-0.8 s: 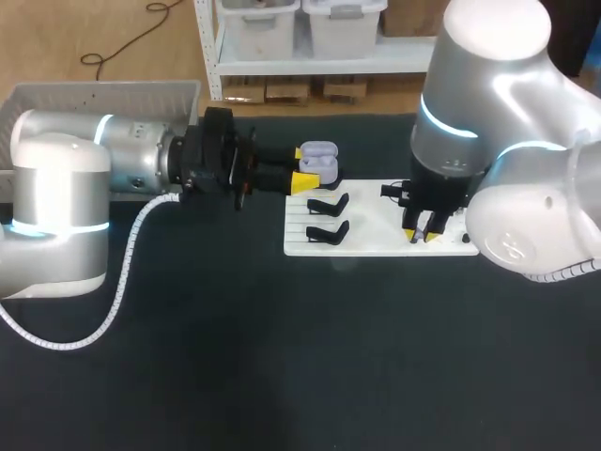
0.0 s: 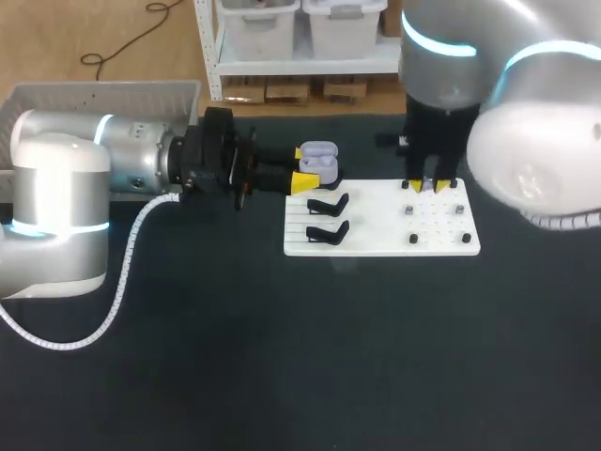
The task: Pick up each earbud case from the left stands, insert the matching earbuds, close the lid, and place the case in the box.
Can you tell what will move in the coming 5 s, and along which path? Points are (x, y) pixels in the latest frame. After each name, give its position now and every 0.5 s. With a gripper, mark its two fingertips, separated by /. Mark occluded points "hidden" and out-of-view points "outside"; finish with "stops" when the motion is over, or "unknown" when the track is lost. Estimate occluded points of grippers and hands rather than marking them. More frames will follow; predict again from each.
lavender earbud: (427, 185) (388, 156) (362, 143) (344, 141) (330, 147) (320, 153) (315, 156) stops
robot's right gripper: (424, 188)/(436, 188) (392, 151)/(405, 148) (360, 144)/(372, 141) (333, 143)/(344, 139) (323, 151)/(333, 146) (310, 157)/(320, 153) stops

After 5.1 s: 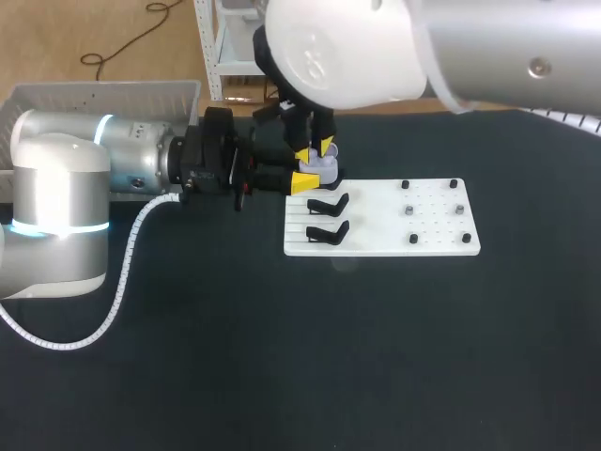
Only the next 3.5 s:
lavender earbud case: (319, 163) (319, 163) (319, 163) (319, 163) (319, 163) (312, 161) (282, 130) (251, 100)
robot's left gripper: (319, 166)/(318, 178) (319, 166)/(318, 178) (319, 166)/(318, 178) (319, 166)/(318, 178) (319, 166)/(318, 178) (319, 166)/(318, 178) (316, 166)/(315, 177) (276, 105)/(278, 114)
robot's right gripper: (308, 159)/(318, 154) (304, 161)/(320, 153) (308, 133)/(364, 116) (337, 118)/(401, 115) (330, 141)/(392, 133) (326, 151)/(388, 140) (336, 107)/(404, 92) (359, 119)/(427, 104)

